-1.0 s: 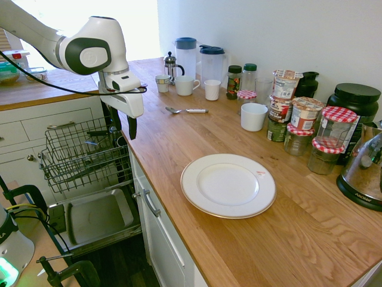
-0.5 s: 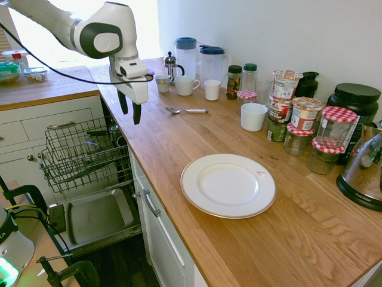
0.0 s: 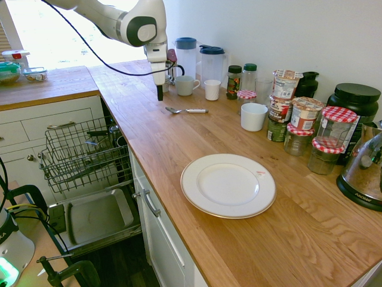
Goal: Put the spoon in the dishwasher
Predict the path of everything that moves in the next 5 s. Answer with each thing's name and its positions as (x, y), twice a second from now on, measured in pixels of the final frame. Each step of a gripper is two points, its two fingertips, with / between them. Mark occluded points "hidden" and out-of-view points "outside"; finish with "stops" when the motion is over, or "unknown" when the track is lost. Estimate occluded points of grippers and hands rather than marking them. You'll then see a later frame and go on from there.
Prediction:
metal spoon with white handle: (186, 111) (186, 111) (186, 111) (186, 111) (186, 111) (183, 107) (172, 96) (162, 84) (121, 85) (87, 103) (68, 117)
gripper: (161, 100)/(160, 90) (175, 101)/(179, 93) (181, 110)/(185, 102) (183, 114)/(187, 106) (183, 115)/(187, 108) (183, 114)/(185, 111) (183, 113)/(184, 111) (172, 91)/(172, 90) (118, 84)/(118, 84) (85, 103)/(85, 103) (63, 114)/(63, 114)

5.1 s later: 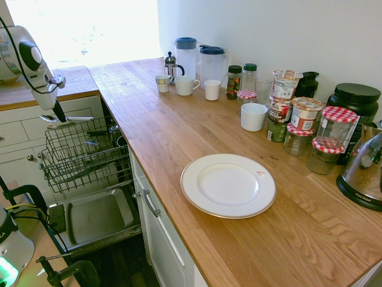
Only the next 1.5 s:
metal spoon with white handle: (66, 118) (73, 148) (79, 159) (82, 167)
gripper: (64, 118)/(64, 118) (70, 149)/(70, 149) (76, 161)/(76, 161) (78, 163)/(78, 162)

